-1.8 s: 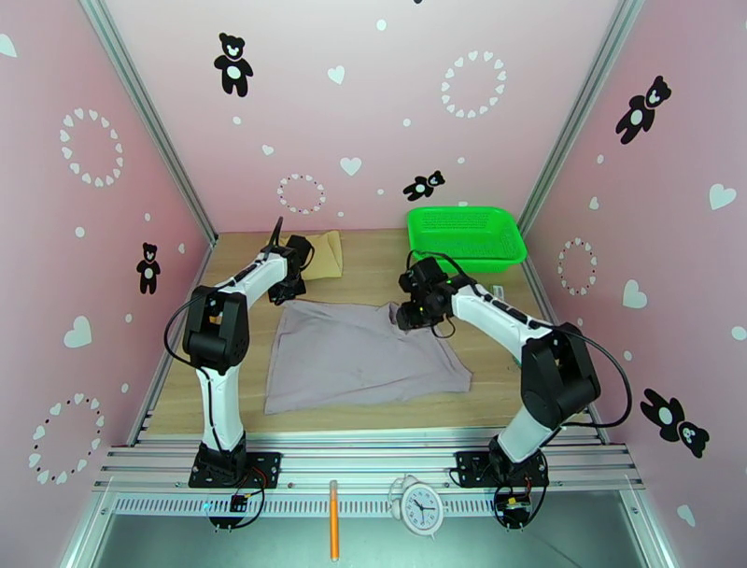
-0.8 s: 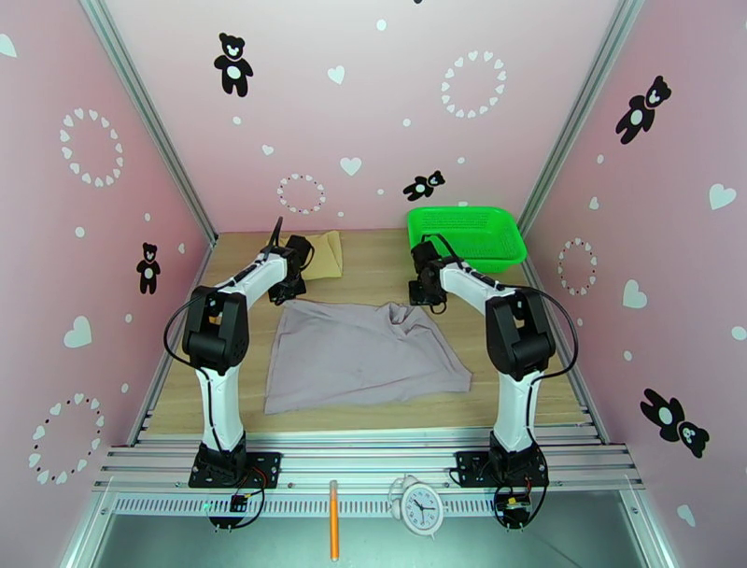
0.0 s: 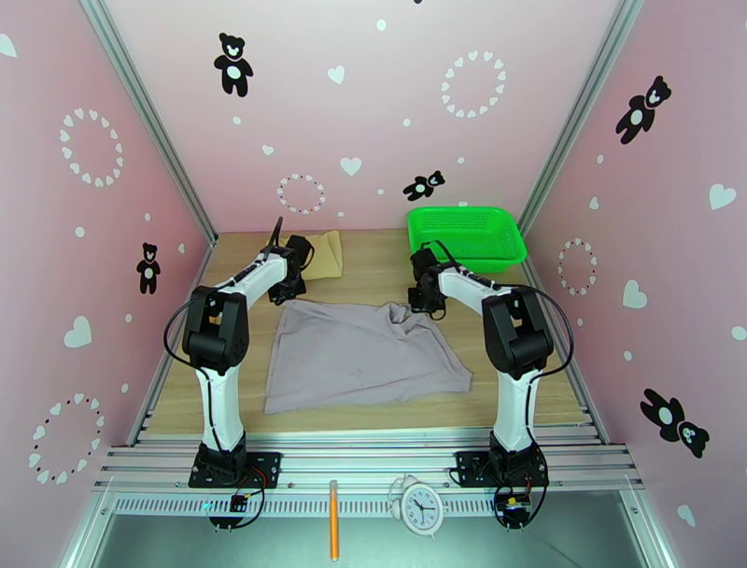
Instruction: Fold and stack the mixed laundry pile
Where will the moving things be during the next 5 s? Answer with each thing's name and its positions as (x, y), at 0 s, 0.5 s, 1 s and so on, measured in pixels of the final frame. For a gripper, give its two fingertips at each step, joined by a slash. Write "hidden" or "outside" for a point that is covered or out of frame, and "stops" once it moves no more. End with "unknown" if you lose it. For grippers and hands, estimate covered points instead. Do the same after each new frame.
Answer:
left gripper: (285, 302)/(288, 303) (285, 302)/(288, 303) (288, 290)/(292, 291) (294, 284)/(298, 285) (296, 285)/(299, 287) (298, 286)/(301, 288) (300, 286)/(303, 288) (300, 286)/(303, 288) (296, 291)/(300, 292) (290, 298)/(293, 299) (294, 311)/(297, 313)
right gripper: (418, 312)/(423, 312) (434, 302)/(438, 302) (447, 295)/(451, 296) (445, 299)/(454, 300) (410, 294)/(420, 296) (389, 291)/(400, 293) (391, 292)/(399, 293) (394, 290)/(399, 291) (398, 293)/(402, 294) (402, 299)/(405, 300) (403, 316)/(406, 317)

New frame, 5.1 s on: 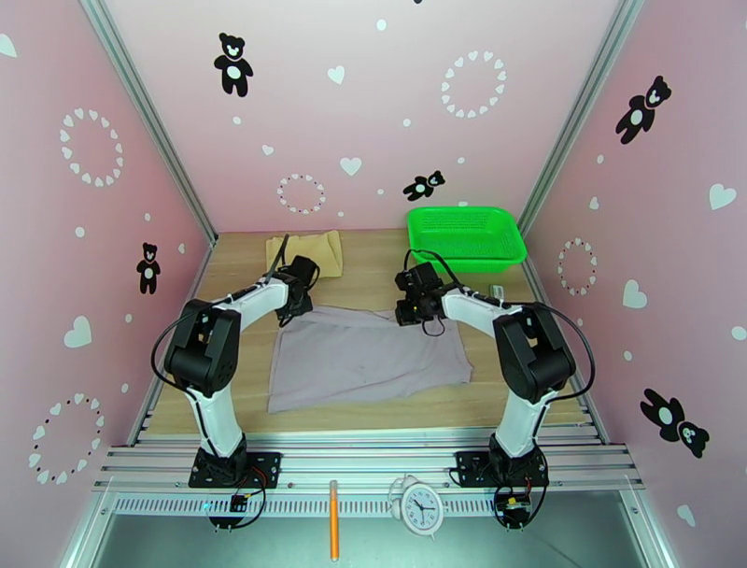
left gripper: (295, 314)/(299, 316) (286, 316)/(299, 319) (289, 317)/(302, 320) (293, 330)/(296, 331) (292, 331)/(295, 332) (278, 357)/(285, 361) (265, 391)/(276, 398) (266, 402)/(276, 410) (272, 403)/(278, 408) (281, 397)/(284, 400) (281, 392)/(283, 394)
right gripper: (403, 320)/(406, 321) (403, 324)/(412, 326) (402, 324)/(413, 327) (399, 313)/(407, 316) (403, 339)/(406, 340) (413, 351)/(418, 354) (422, 363)/(429, 371) (414, 378)/(422, 387) (403, 390)/(411, 400) (386, 395)/(394, 404) (384, 397)/(389, 402)

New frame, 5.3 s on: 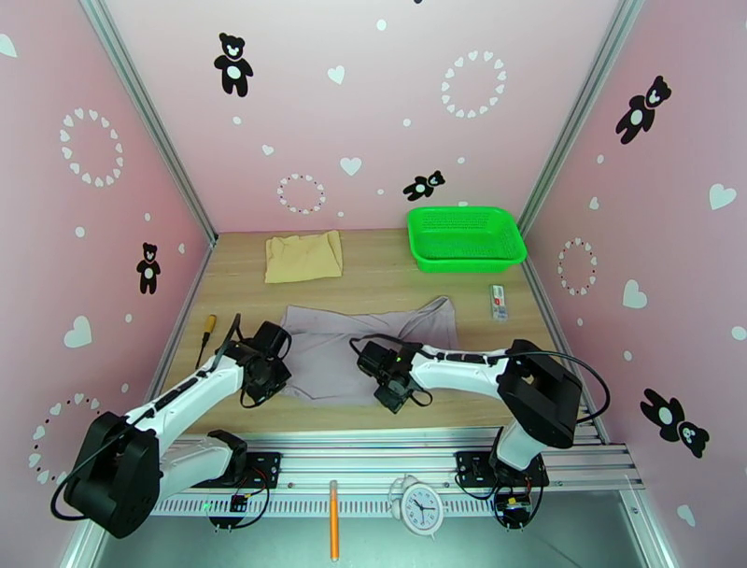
left gripper: (280, 388)/(282, 390) (278, 378)/(281, 380) (281, 363)/(284, 366) (280, 361)/(283, 363) (280, 358)/(282, 361) (279, 357)/(282, 360) (277, 361)/(285, 366) (279, 358)/(288, 363) (284, 353)/(290, 356) stops
right gripper: (383, 399)/(385, 401) (377, 383)/(379, 385) (382, 369)/(384, 372) (382, 364)/(385, 367) (382, 359)/(386, 362) (382, 358)/(387, 361) (380, 370)/(388, 376) (378, 373)/(388, 381) (380, 363)/(389, 371) (385, 354)/(394, 362) (434, 372)/(444, 377)

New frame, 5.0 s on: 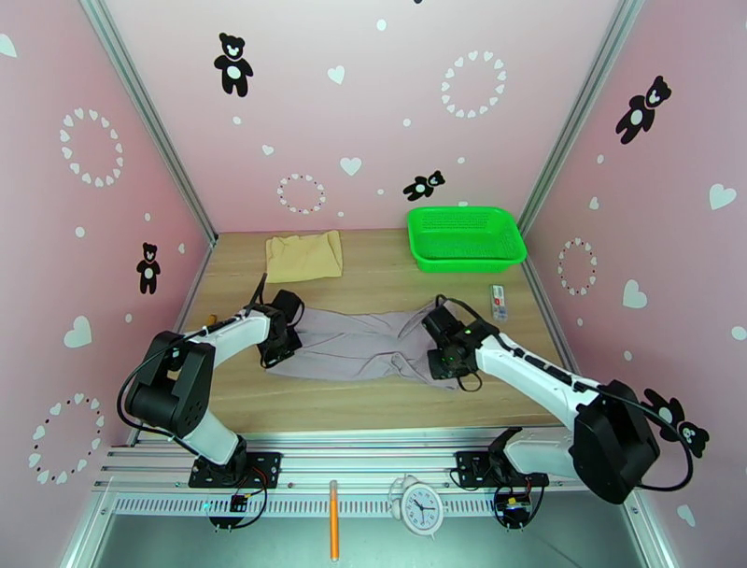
left gripper: (287, 354)/(291, 356) (287, 353)/(291, 355) (289, 351)/(292, 354) (289, 343)/(292, 346) (287, 331)/(291, 333) (275, 313)/(287, 316) (281, 313)/(295, 313) (282, 314)/(296, 311) (282, 314)/(296, 310) (284, 311)/(294, 308) (287, 305)/(291, 305)
right gripper: (434, 372)/(444, 377) (447, 380)/(456, 387) (458, 377)/(463, 381) (460, 369)/(465, 372) (456, 356)/(465, 360) (361, 354)/(368, 362) (294, 364)/(301, 373) (291, 364)/(298, 373) (306, 361)/(313, 371) (296, 363)/(303, 372) (268, 366)/(275, 375)

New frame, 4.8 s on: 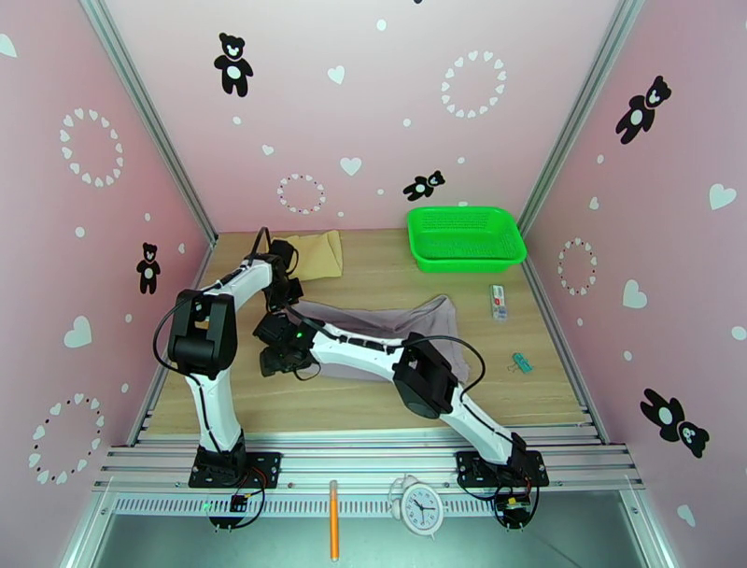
gray-lilac shirt: (372, 344) (372, 342) (372, 342) (372, 342) (373, 342) (382, 344) (382, 344) (382, 344) (385, 344) (391, 344) (396, 344)
left gripper: (287, 305)/(291, 305) (287, 306)/(291, 306) (289, 309)/(292, 309) (287, 313)/(291, 313) (287, 316)/(291, 316) (301, 323)/(305, 323) (296, 321)/(300, 321) (297, 316)/(301, 316) (304, 309)/(307, 310) (320, 304)/(323, 306) (339, 304)/(341, 305)
right gripper: (268, 367)/(275, 376) (267, 365)/(273, 373) (271, 365)/(275, 369) (272, 367)/(275, 370) (278, 371)/(280, 373) (295, 375)/(298, 377) (296, 375)/(299, 377) (293, 375)/(296, 377) (297, 374)/(299, 376) (312, 373)/(315, 375) (334, 372)/(337, 375)

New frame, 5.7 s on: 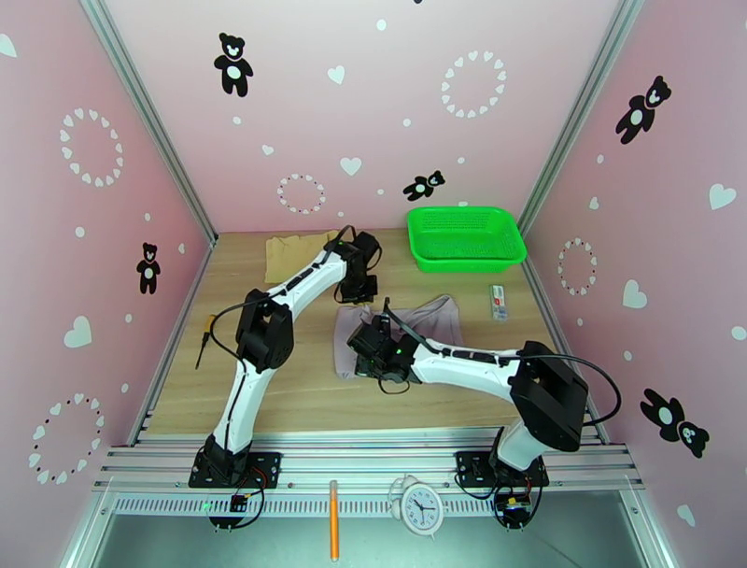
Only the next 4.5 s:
left gripper: (364, 304)/(368, 304) (368, 308)/(376, 307) (369, 308)/(383, 306) (370, 302)/(383, 300) (355, 311)/(362, 311) (350, 323)/(354, 324) (347, 331)/(351, 332) (345, 332)/(348, 333) (343, 332)/(346, 333) (347, 337)/(350, 338)
right gripper: (365, 372)/(368, 374) (374, 372)/(378, 376) (381, 373)/(388, 378) (384, 373)/(393, 379) (375, 366)/(382, 371) (371, 370)/(376, 373) (377, 370)/(380, 373) (391, 365)/(395, 367) (381, 330)/(384, 332) (388, 331)/(391, 333)

